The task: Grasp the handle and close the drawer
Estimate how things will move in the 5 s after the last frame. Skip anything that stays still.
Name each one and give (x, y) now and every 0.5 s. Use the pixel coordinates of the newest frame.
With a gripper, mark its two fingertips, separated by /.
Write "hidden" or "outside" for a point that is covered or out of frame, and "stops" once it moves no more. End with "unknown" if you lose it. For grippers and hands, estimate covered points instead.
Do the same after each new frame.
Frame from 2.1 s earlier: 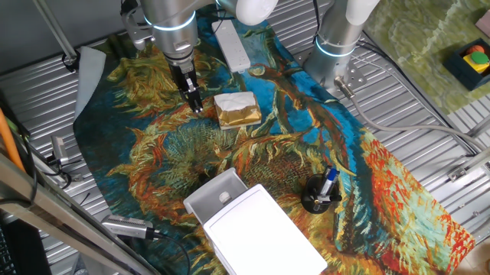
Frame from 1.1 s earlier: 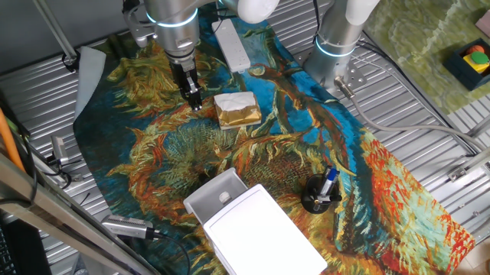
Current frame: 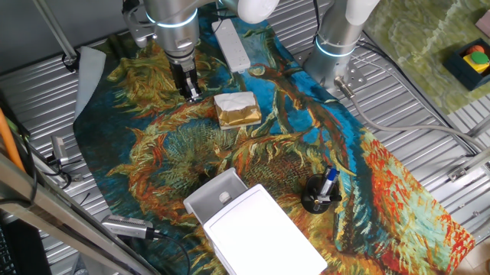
gripper: (190, 101)/(190, 101) (190, 101)/(190, 101) (190, 101)/(190, 101) (190, 101)/(190, 101) (189, 101)/(189, 101) (189, 101)/(189, 101) (189, 101)/(189, 101) (189, 103)/(189, 103) (181, 107)/(181, 107) (171, 115)/(171, 115) (166, 120)/(166, 120)

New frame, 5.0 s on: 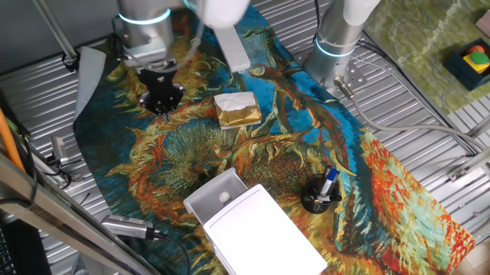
gripper: (166, 119)/(166, 119) (165, 120)/(165, 120) (165, 121)/(165, 121) (165, 122)/(165, 122) (167, 125)/(167, 125) (175, 130)/(175, 130) (182, 129)/(182, 129) stops

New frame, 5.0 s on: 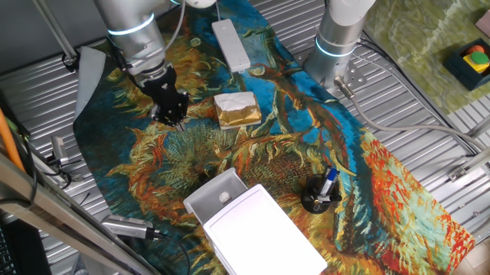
gripper: (181, 130)/(181, 130) (182, 135)/(182, 135) (182, 155)/(182, 155) (186, 166)/(184, 168) (194, 170)/(183, 178) (200, 170)/(189, 178) (206, 169)/(195, 177) (208, 171)/(197, 179) (206, 174)/(200, 178) stops

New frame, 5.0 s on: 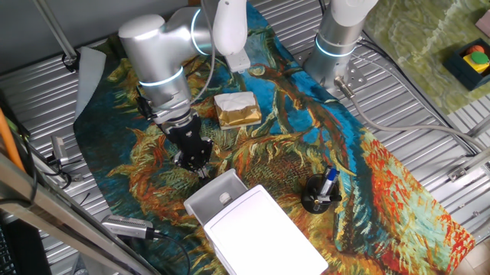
gripper: (204, 176)/(202, 177) (203, 173)/(200, 175) (204, 167)/(193, 175) (209, 163)/(187, 179) (210, 165)/(189, 180) (212, 169)/(190, 184) (213, 171)/(191, 186) (214, 173)/(192, 187) (210, 177)/(197, 185) (207, 180)/(201, 184) (207, 180)/(201, 184)

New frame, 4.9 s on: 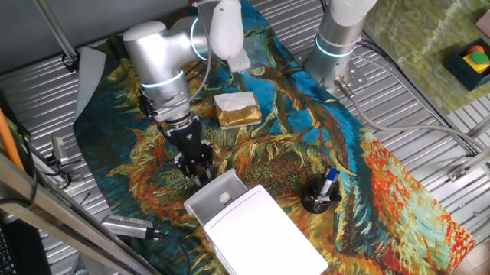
grey plastic drawer: (228, 212) (229, 213) (229, 215) (230, 216) (232, 218) (233, 219) (234, 222) (236, 224) (238, 226) (239, 228) (241, 229)
gripper: (207, 180)/(201, 184) (208, 181)/(202, 185) (209, 182)/(203, 186) (210, 184)/(204, 188) (212, 186)/(205, 190) (213, 187)/(207, 191) (214, 189)/(208, 192) (216, 191)/(210, 195) (218, 193)/(212, 197) stops

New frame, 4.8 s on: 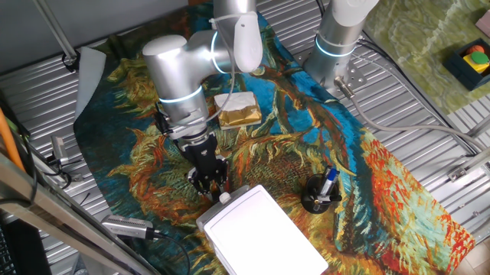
grey plastic drawer: (240, 228) (242, 230) (244, 232) (245, 234) (247, 236) stops
gripper: (220, 196)/(214, 199) (222, 197)/(216, 200) (223, 199)/(217, 203) (225, 200)/(219, 203) (226, 201)/(220, 205) stops

